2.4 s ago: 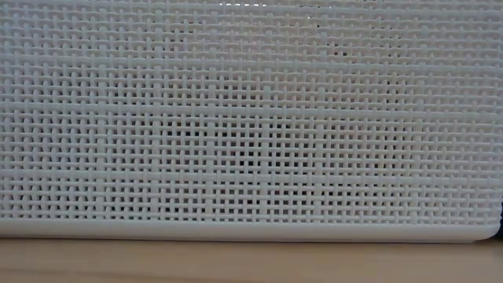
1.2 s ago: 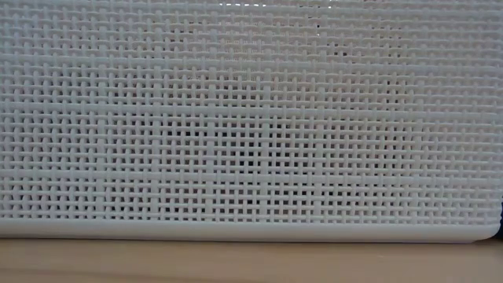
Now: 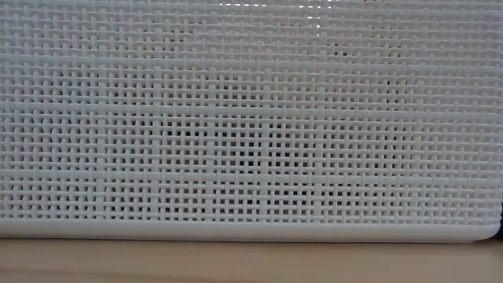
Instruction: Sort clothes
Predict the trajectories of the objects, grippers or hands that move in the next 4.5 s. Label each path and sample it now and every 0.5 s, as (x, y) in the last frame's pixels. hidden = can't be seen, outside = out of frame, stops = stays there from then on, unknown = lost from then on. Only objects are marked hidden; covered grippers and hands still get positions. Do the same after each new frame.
white woven plastic basket: (245, 115) (245, 115) (245, 115) (245, 115) (245, 115) (245, 115) (237, 112) (228, 110) (220, 108) (216, 108)

